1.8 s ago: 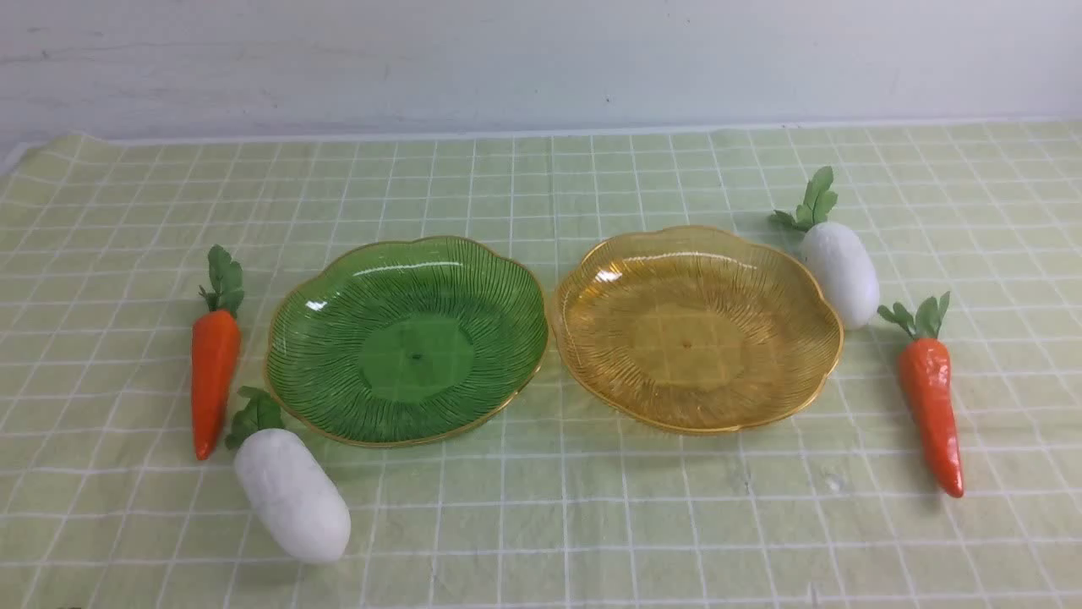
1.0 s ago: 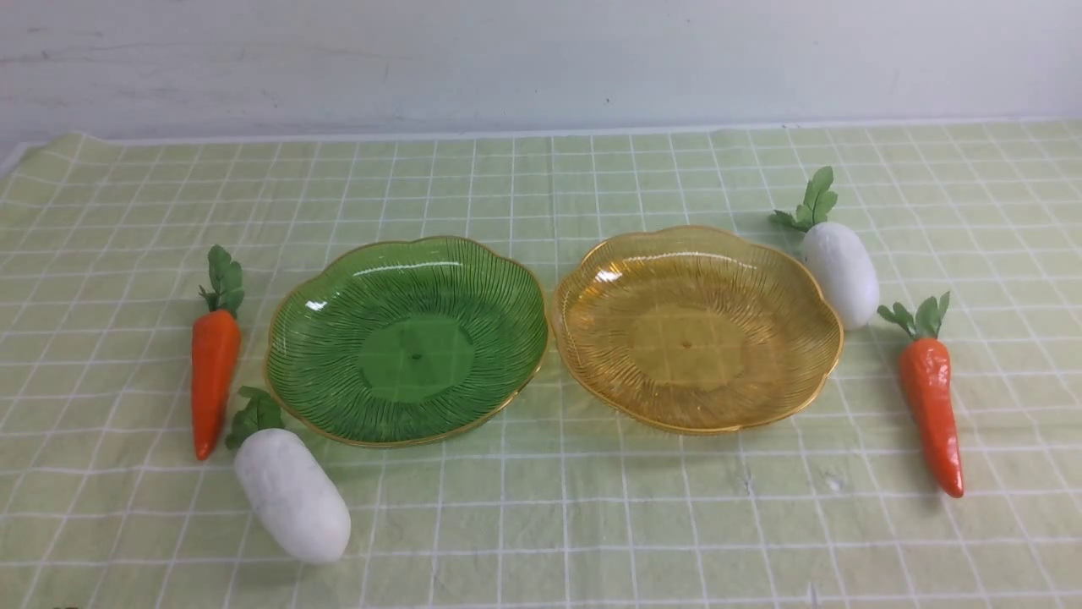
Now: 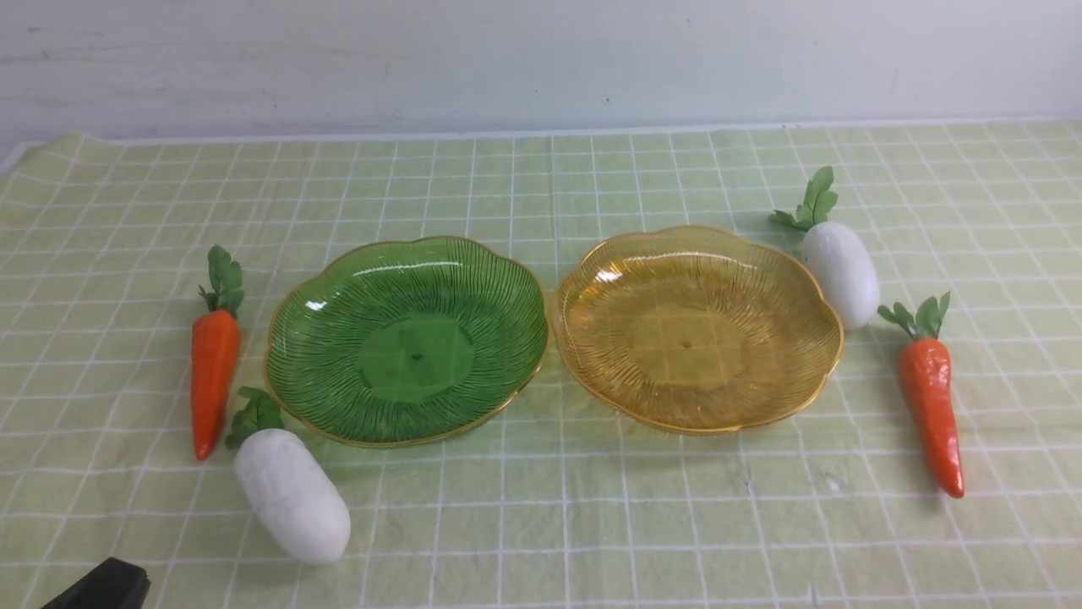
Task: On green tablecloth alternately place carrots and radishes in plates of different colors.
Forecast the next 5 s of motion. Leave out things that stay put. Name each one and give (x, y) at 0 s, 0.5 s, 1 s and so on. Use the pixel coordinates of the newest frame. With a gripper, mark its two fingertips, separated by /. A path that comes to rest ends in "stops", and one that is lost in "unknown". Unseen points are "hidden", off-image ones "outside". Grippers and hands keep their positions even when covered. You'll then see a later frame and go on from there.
orange toy carrot: (928, 392) (928, 392) (928, 392) (928, 392) (915, 388) (847, 365) (779, 343) (725, 325) stops
white toy radish: (832, 255) (832, 255) (832, 255) (832, 255) (832, 255) (832, 255) (832, 255) (831, 255) (826, 254) (837, 250) (743, 177)
robot's left gripper: (124, 574)/(124, 574) (88, 529)/(88, 529) outside (210, 580)/(225, 579) (209, 577)/(250, 571) (211, 577)/(251, 570) (215, 582)/(255, 575) (217, 582)/(257, 576) (223, 582)/(263, 574) stops
robot's right gripper: outside outside outside (992, 415)/(1028, 417) (904, 449)/(960, 448) (928, 379)/(959, 378) (789, 327)/(822, 320) (813, 239)/(887, 239) (804, 240)/(867, 244) (815, 261)/(865, 261) (777, 139)/(832, 139)

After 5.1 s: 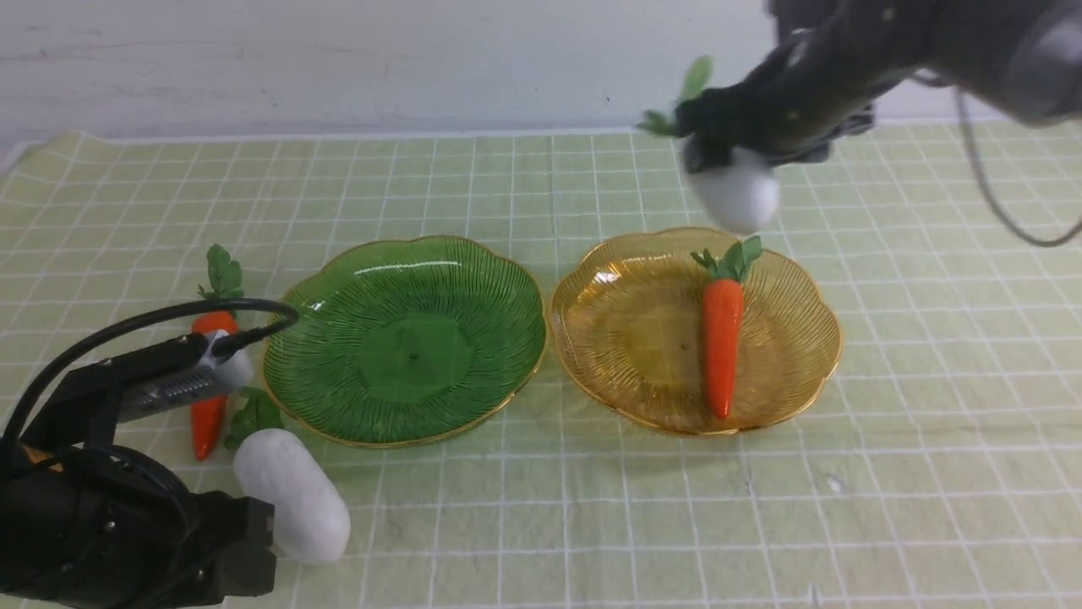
white toy radish: (719, 159) (482, 247) (460, 306) stops
white toy radish: (287, 482) (287, 482) (287, 482) (287, 482) (276, 491) (276, 443) (353, 371) (397, 342) stops
orange toy carrot: (215, 352) (215, 352) (215, 352) (215, 352) (215, 352) (215, 352) (215, 352) (215, 352) (248, 345) (415, 311) (582, 276)
robot's left gripper: (226, 581)/(265, 573) (225, 561)/(264, 553) (199, 527)/(251, 520) (207, 503)/(289, 471) (258, 520)/(318, 482) (254, 475)/(315, 456) (333, 326)/(383, 302) (215, 275)/(292, 255) (172, 356)/(228, 338) (114, 289)/(144, 284) (550, 250)/(575, 243)
robot's right gripper: (696, 163)/(749, 161) (461, 252)/(511, 234) (485, 292)/(539, 270) (588, 216)/(590, 215) (622, 319)/(622, 319) (672, 272)/(672, 272) (848, 463)/(848, 463) (893, 483)/(893, 483) (877, 464)/(877, 464) (872, 451)/(872, 451) (936, 459)/(936, 459)

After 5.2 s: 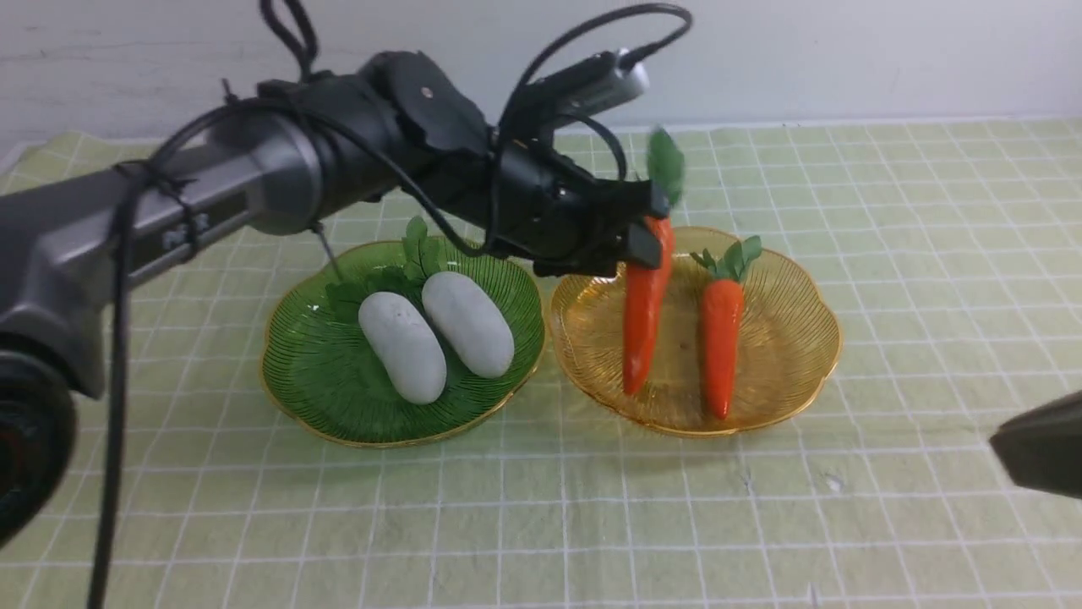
orange toy carrot: (649, 262) (683, 321) stops
robot's left gripper: (632, 270)/(673, 263) (584, 228)/(624, 222) (557, 203)/(557, 203) (473, 40)/(473, 40) (350, 0)/(350, 0) (345, 3)/(345, 3) outside (186, 369)/(186, 369) (141, 465)/(141, 465) (98, 472)/(98, 472) (88, 605)/(88, 605)
robot's right gripper: (1034, 453)/(1034, 453) outside outside outside outside outside outside stops

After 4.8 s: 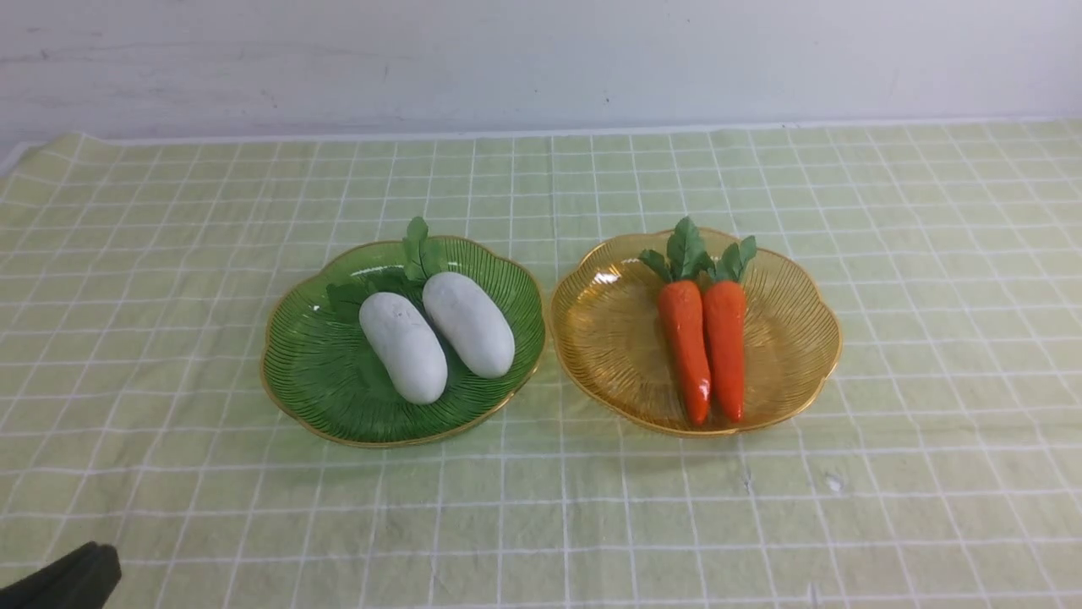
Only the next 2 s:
robot's left gripper: (102, 568)/(102, 568) outside outside stops

